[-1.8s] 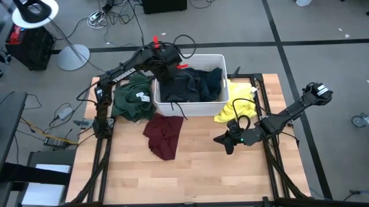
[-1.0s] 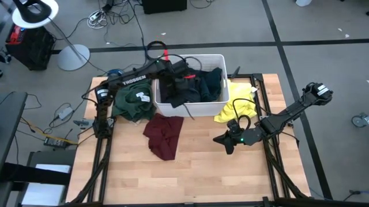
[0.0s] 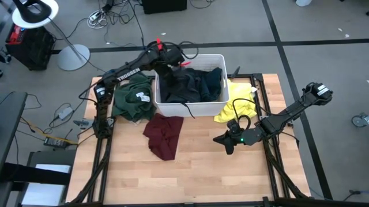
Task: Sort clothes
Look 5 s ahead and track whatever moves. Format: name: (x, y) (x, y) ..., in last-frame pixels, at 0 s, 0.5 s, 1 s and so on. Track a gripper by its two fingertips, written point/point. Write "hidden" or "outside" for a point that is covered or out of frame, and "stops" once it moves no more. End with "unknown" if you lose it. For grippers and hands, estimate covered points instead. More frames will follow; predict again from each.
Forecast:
robot's left gripper: (180, 91)/(180, 91) (183, 101)/(183, 101) (185, 100)/(185, 100) (184, 102)/(184, 102) (192, 106)/(192, 106) (201, 99)/(201, 99) (198, 83)/(198, 83) (177, 82)/(177, 82) (158, 101)/(158, 101) (136, 97)/(136, 97) (130, 95)/(135, 97)
robot's right gripper: (214, 140)/(214, 140) (214, 140)/(214, 139) (214, 140)/(214, 139) (214, 140)/(214, 139) (214, 140)/(214, 139) (214, 140)/(214, 139) (214, 140)/(214, 140) (215, 142)/(215, 142) (215, 142)/(215, 142) (215, 139)/(215, 139) (213, 130)/(213, 130)

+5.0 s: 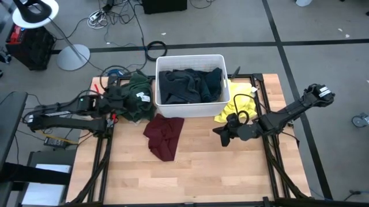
green sweatshirt: (134, 98) (134, 98) (134, 98) (134, 98) (134, 97) (148, 87) (162, 76) (170, 81) (173, 94) stops
robot's left gripper: (130, 95)/(135, 97) (127, 97)/(132, 98) (129, 100)/(134, 101) (137, 105)/(137, 105) (135, 95)/(135, 95) (133, 58)/(133, 58) (159, 12)/(159, 12) (185, 48)/(185, 48) (185, 78)/(185, 78) (179, 90)/(181, 92) (182, 75)/(185, 79)

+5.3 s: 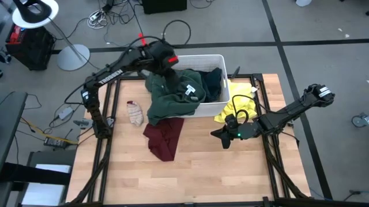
green sweatshirt: (173, 93) (173, 92) (173, 91) (173, 91) (173, 91) (173, 91) (173, 89) (175, 83) (177, 75) (186, 76) (188, 82)
robot's left gripper: (174, 72)/(177, 75) (150, 82)/(152, 84) (149, 99)/(151, 102) (149, 106)/(152, 112) (146, 113)/(149, 120) (154, 113)/(157, 119) (155, 108)/(155, 108) (152, 75)/(152, 75) (190, 38)/(190, 38) (208, 28)/(208, 28) (182, 64)/(182, 64)
robot's right gripper: (211, 133)/(211, 133) (211, 134)/(211, 133) (211, 133)/(211, 133) (211, 130)/(211, 130) (210, 126)/(211, 126) (210, 125)/(210, 125) (211, 126)/(212, 126) (218, 130)/(218, 129) (220, 136)/(220, 136) (222, 139)/(222, 139) (222, 139)/(222, 139)

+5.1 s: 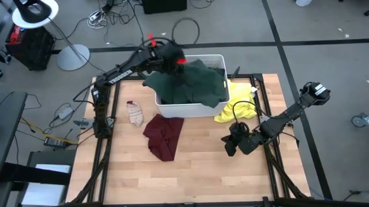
robot's left gripper: (180, 68)/(180, 68) (179, 87)/(179, 87) (180, 91)/(180, 92) (182, 82)/(185, 86) (176, 80)/(179, 84) (174, 87)/(176, 92) (151, 104)/(152, 109) (143, 114)/(143, 119) stops
robot's right gripper: (222, 139)/(222, 139) (222, 140)/(222, 139) (222, 142)/(222, 142) (222, 141)/(222, 141) (222, 140)/(222, 140) (225, 135)/(225, 135) (241, 124)/(241, 124) (249, 113)/(250, 113) (247, 111)/(251, 110) (242, 103)/(248, 101) (233, 102)/(244, 99)

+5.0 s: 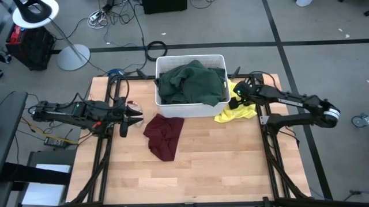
yellow shirt: (238, 102) (238, 102) (240, 96) (242, 89) (231, 76) (212, 58) (194, 45) (187, 69) (198, 87) stops
robot's right gripper: (233, 102)/(244, 99) (235, 106)/(239, 104) (242, 104)/(243, 104) (255, 85)/(256, 85) (244, 49)/(245, 49) (219, 3)/(219, 3) outside (191, 41)/(191, 40) (188, 78)/(188, 78) (176, 97)/(176, 96) (175, 92)/(178, 90)

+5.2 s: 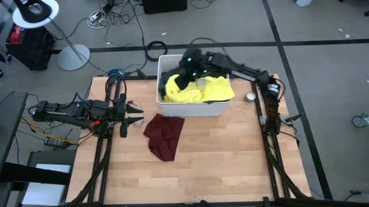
pale striped sock: (135, 114) (135, 114) (135, 114) (135, 114) (135, 114) hidden hidden hidden hidden (166, 77) (174, 70)
robot's left gripper: (144, 112)/(144, 117) (144, 108)/(144, 114) (143, 103)/(144, 108) (136, 108)/(138, 111) (132, 111)/(137, 115) (138, 117)/(143, 121) (136, 127)/(139, 129) (143, 114)/(143, 115) (144, 89)/(144, 90) (165, 74)/(165, 74) (168, 67)/(172, 71)
robot's right gripper: (177, 84)/(181, 81) (195, 70)/(201, 66) (208, 85)/(214, 81) (204, 111)/(211, 106) (200, 127)/(207, 124) (202, 131)/(210, 128) (204, 135)/(211, 132) (204, 136)/(211, 132) (206, 137)/(212, 132) (203, 144)/(208, 140) (216, 138)/(219, 134)

